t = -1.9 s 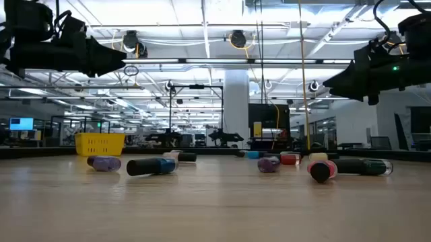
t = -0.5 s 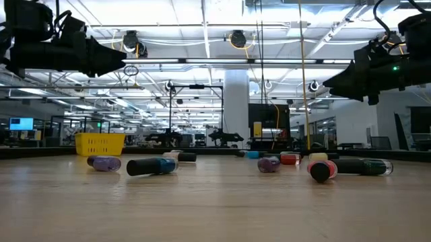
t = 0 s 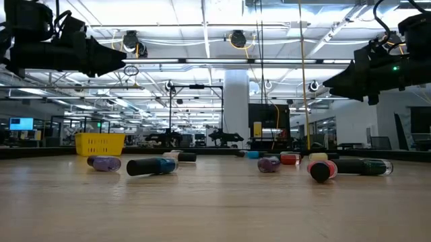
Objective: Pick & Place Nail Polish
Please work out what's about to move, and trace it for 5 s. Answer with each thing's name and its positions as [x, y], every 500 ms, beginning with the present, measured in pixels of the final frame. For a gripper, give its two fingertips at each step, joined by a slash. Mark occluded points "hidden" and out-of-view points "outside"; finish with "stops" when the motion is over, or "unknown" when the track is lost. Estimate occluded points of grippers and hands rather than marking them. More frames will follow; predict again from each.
robot's right gripper: [324, 99]/[329, 105] [324, 99]/[329, 105] [324, 99]/[329, 105] [324, 99]/[329, 105] [324, 99]/[329, 105] [324, 99]/[329, 105] [324, 96]/[329, 106] [324, 93]/[330, 104] [314, 80]/[316, 88] [320, 136]/[314, 136] [326, 154]/[320, 150]

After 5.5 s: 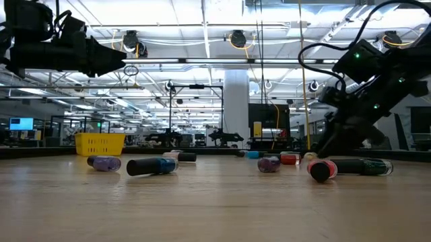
pale yellow nail polish bottle: [317, 157] [312, 157] [308, 157] [307, 157] [293, 120] [274, 75] [264, 54] [257, 40] [242, 72] [233, 87] [229, 83]
robot's left gripper: [128, 65]/[129, 57] [128, 65]/[129, 57] [128, 65]/[129, 57] [128, 65]/[129, 57] [128, 65]/[129, 57] [128, 65]/[129, 57] [128, 65]/[129, 57] [128, 65]/[129, 57] [128, 68]/[128, 50] [128, 81]/[130, 61] [145, 86]/[147, 63]
robot's right gripper: [316, 156]/[312, 151] [311, 160]/[307, 152] [316, 164]/[311, 161] [315, 164]/[311, 161] [314, 162]/[312, 162] [277, 86]/[277, 87] outside outside [245, 86]/[244, 87] [238, 100]/[237, 97] [235, 87]/[235, 84]

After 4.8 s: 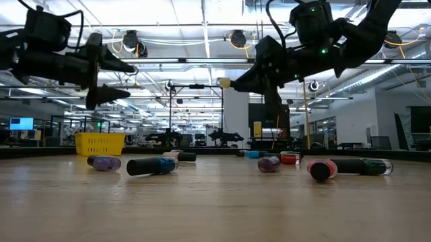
pale yellow nail polish bottle: [230, 83] [228, 81] [226, 75] [225, 70] [225, 69] [224, 69] [213, 64] [169, 76] [116, 93] [108, 104] [100, 115]
robot's left gripper: [133, 93]/[137, 70] [174, 78]/[179, 57] [221, 77]/[230, 62] [225, 76]/[234, 60] [228, 71]/[231, 65] [228, 70]/[230, 67] [218, 65]/[220, 63] [166, 65]/[168, 64] [117, 95]/[120, 94] [97, 122]/[100, 121] [91, 124]/[95, 123]
robot's right gripper: [235, 87]/[235, 84] [234, 86]/[234, 83] [231, 80]/[232, 77] [232, 74]/[232, 71] [232, 74]/[232, 71] [231, 74]/[232, 71] [237, 87]/[247, 78] [241, 70]/[247, 70] [249, 67]/[252, 71] [251, 72]/[254, 77] [252, 75]/[254, 79]

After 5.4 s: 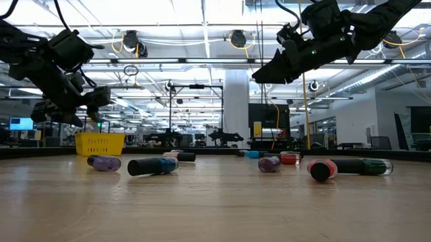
robot's left gripper: [85, 126]/[100, 122] [95, 121]/[110, 117] [131, 99]/[140, 91] [133, 96]/[141, 89] [133, 96]/[141, 89] [133, 96]/[141, 89] [133, 96]/[141, 90] [133, 96]/[141, 90] [130, 104]/[138, 97] stops
robot's right gripper: [252, 75]/[255, 80] [253, 76]/[255, 81] [277, 116]/[284, 117] [293, 147]/[301, 146] [292, 159]/[300, 157] [295, 159]/[298, 158] [296, 159]/[298, 159] [297, 160]/[299, 159] [301, 159]/[303, 158] [288, 133]/[291, 133] [284, 153]/[293, 151]

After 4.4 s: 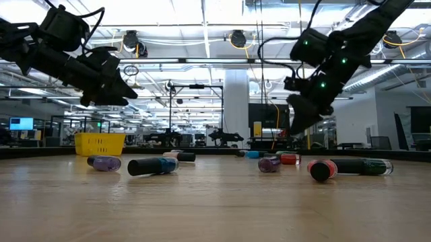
light green nail polish bottle: [288, 155] [288, 155] [288, 155] [278, 131] [269, 108] [259, 85] [254, 56] [249, 27] hidden hidden [232, 73]
robot's right gripper: [289, 134]/[292, 134] [285, 149]/[293, 147] [288, 158]/[294, 156] [290, 158]/[292, 158] [282, 142]/[283, 141] [262, 88]/[261, 90] [263, 31]/[258, 35] [247, 36]/[242, 39] outside outside [235, 76]/[232, 79]

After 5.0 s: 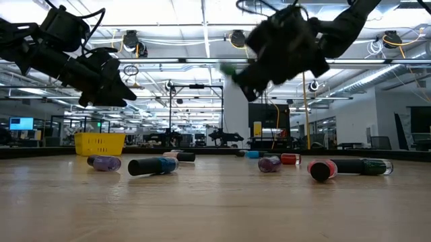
light green nail polish bottle: [232, 73] [236, 108] [223, 87] [225, 88] [226, 88] [222, 83] [220, 79] [220, 79] [219, 79] [187, 83] [135, 91]
robot's left gripper: [129, 105]/[137, 99] [141, 93]/[146, 80] [172, 81]/[175, 63] [216, 89]/[223, 75] [216, 90]/[224, 79] [219, 83]/[227, 69] [220, 83]/[227, 70] [221, 81]/[226, 73] [221, 81]/[223, 78] [196, 79]/[198, 78] [135, 91]/[137, 92]
robot's right gripper: [235, 76]/[232, 79] [238, 110]/[238, 107] [226, 91]/[226, 88] [228, 93]/[228, 90] [230, 93]/[230, 89] [225, 87]/[225, 84] [224, 85]/[224, 82] [223, 83]/[224, 80] [223, 84]/[224, 80] [227, 88]/[232, 79] [235, 82]/[240, 80]

